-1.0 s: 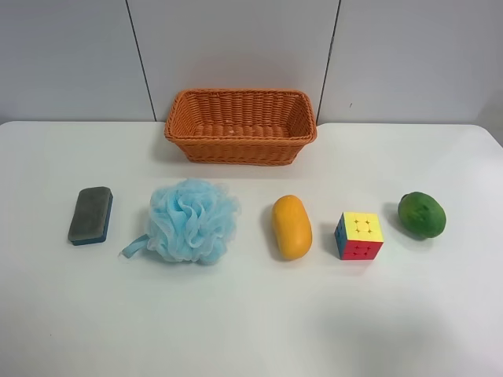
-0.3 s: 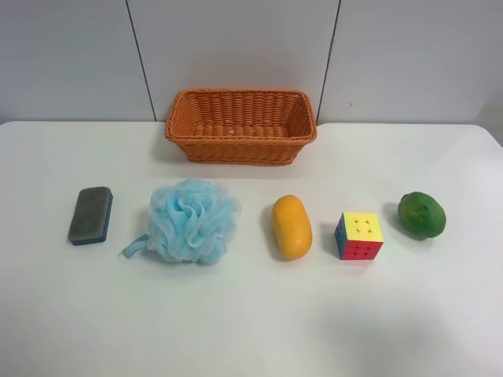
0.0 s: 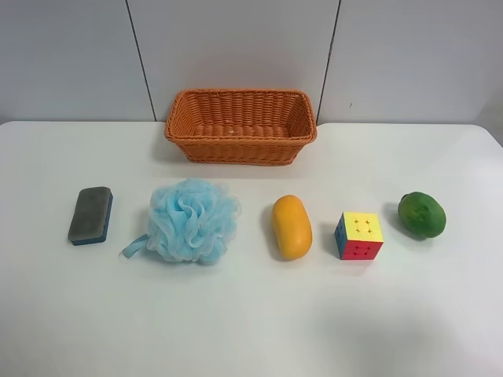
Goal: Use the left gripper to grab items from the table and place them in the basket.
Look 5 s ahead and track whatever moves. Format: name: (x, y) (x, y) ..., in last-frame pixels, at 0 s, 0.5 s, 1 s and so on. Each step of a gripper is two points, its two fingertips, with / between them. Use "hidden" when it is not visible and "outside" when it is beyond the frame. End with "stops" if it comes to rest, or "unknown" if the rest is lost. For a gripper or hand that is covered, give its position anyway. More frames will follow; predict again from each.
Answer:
blue mesh bath sponge: (189, 221) (189, 221) (189, 221) (189, 221) (189, 221) (188, 228) (186, 231) (188, 204) (206, 117) (225, 69) (241, 105)
black left gripper: outside outside outside outside (145, 203)/(211, 204) (153, 213)/(208, 216) (159, 219)/(204, 223) (158, 189)/(206, 195) (169, 101)/(220, 108) (190, 54)/(235, 59) (215, 94)/(249, 96)

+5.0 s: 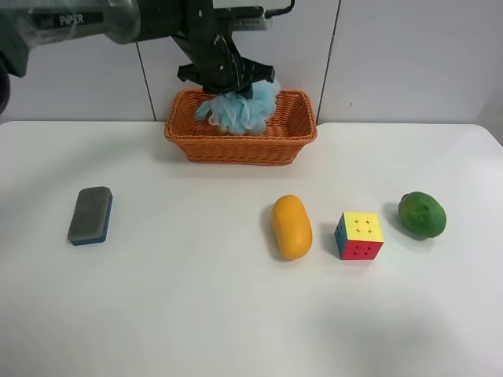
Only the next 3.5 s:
black left gripper: (217, 97)/(250, 99) (217, 101)/(262, 102) (185, 72)/(246, 73) (112, 30)/(187, 40) (0, 140)/(81, 149) outside outside outside

